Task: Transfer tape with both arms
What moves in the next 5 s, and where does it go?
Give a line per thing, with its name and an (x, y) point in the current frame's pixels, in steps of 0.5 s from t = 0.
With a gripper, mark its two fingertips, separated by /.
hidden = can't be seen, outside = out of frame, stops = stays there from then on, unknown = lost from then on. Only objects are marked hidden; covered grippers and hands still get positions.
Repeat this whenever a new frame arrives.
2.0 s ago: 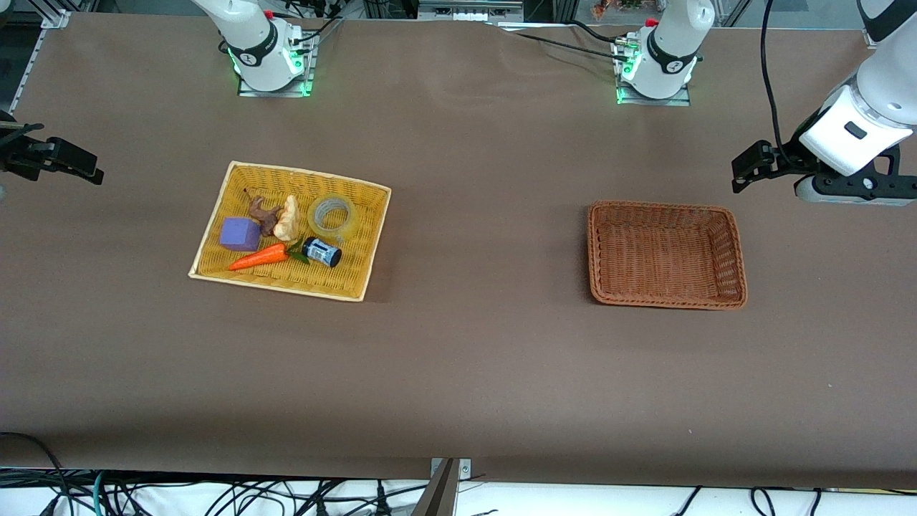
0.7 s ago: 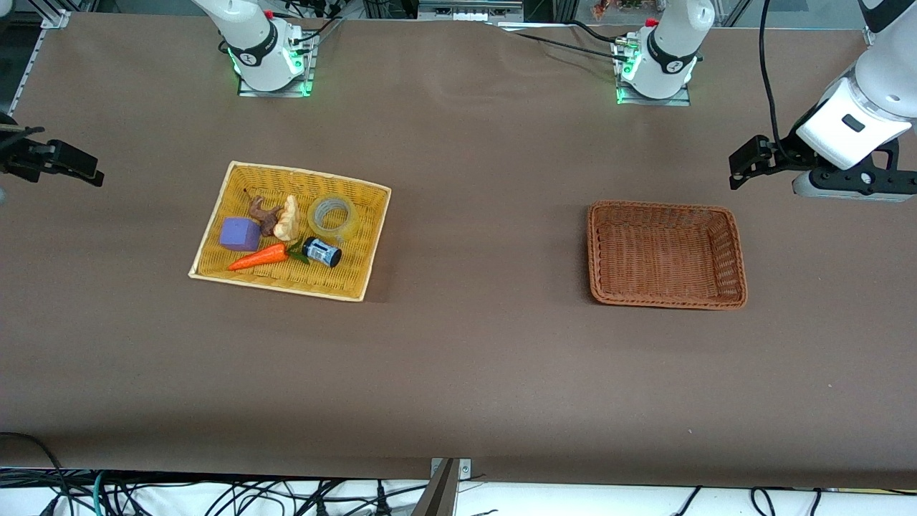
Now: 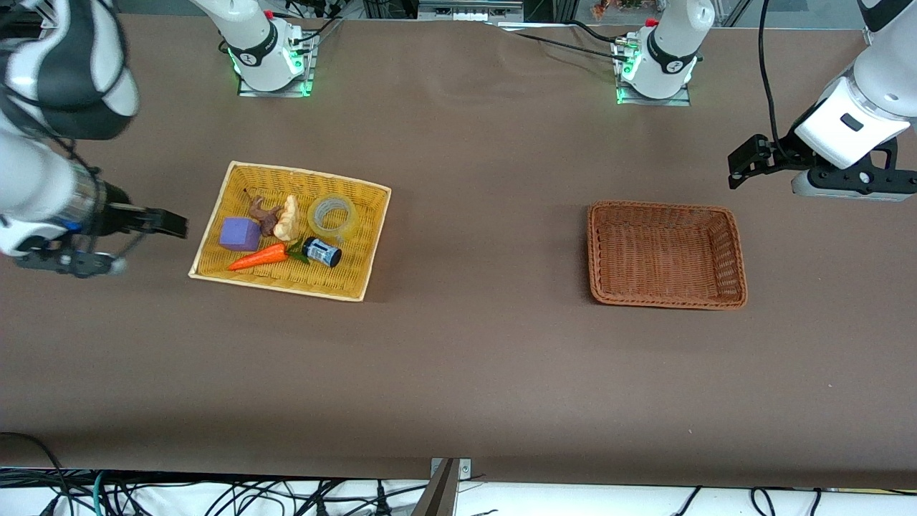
yellow tape roll: (332, 216) (332, 216) (332, 216) (332, 216) (332, 216) (334, 216) (345, 213) (356, 211) (399, 210) (460, 220) (476, 227)
robot's right gripper: (130, 227)/(181, 232) (210, 241)/(256, 250) (277, 234)/(316, 245) (290, 223)/(325, 233) (296, 211)/(330, 221) (308, 211)/(330, 217) (315, 216)/(322, 218) (301, 211)/(310, 214) (374, 203)/(383, 206) (445, 216)/(453, 219) (456, 220)/(465, 224)

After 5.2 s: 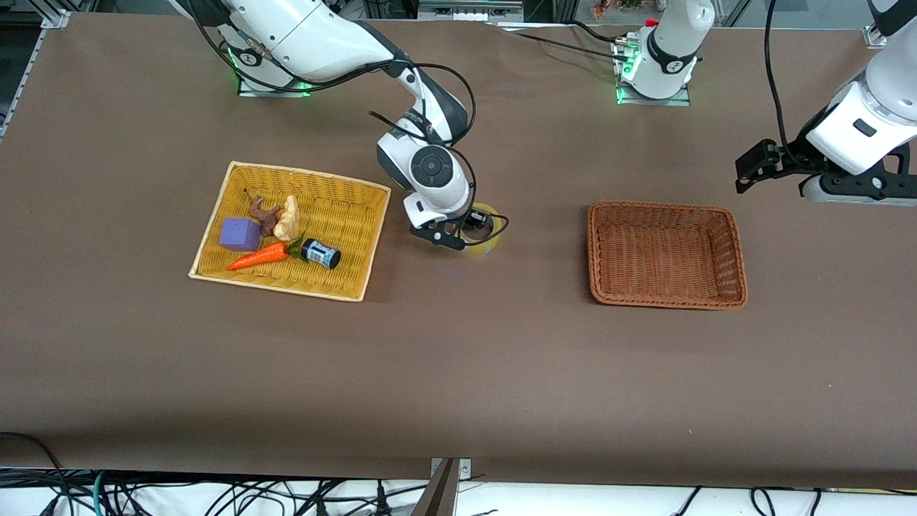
yellow tape roll: (477, 228) (477, 228) (477, 228) (477, 228) (477, 228) (477, 228) (483, 227) (496, 226) (516, 226) (627, 233) (685, 244)
robot's left gripper: (740, 187)/(797, 190) (733, 184)/(790, 188) (661, 188)/(710, 197) (562, 207)/(608, 208) (479, 210)/(519, 212) (479, 224)/(516, 229) (485, 227)/(511, 230) (494, 230)/(502, 231) (530, 225)/(540, 225) (644, 234)/(654, 235) (697, 249)/(707, 251)
robot's right gripper: (452, 219)/(471, 226) (410, 237)/(449, 245) (263, 272)/(313, 274) (135, 268)/(190, 275) (46, 217)/(103, 230) (12, 178)/(68, 187) (23, 177)/(79, 183) (25, 176)/(82, 182) stops

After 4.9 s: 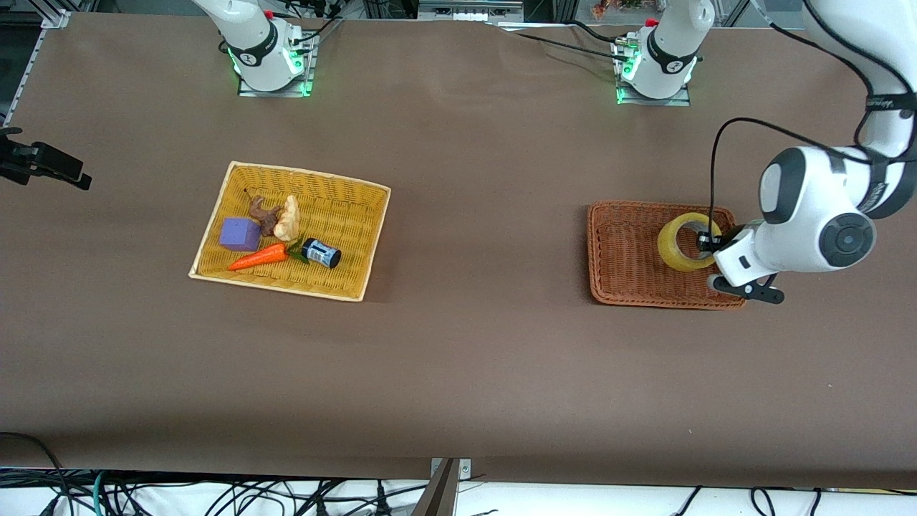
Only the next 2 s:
yellow tape roll: (689, 242) (661, 256) stops
robot's left gripper: (702, 245)/(711, 248) (673, 260)/(682, 262) (674, 249)/(710, 260) (727, 192)/(783, 207) (752, 190)/(811, 192)

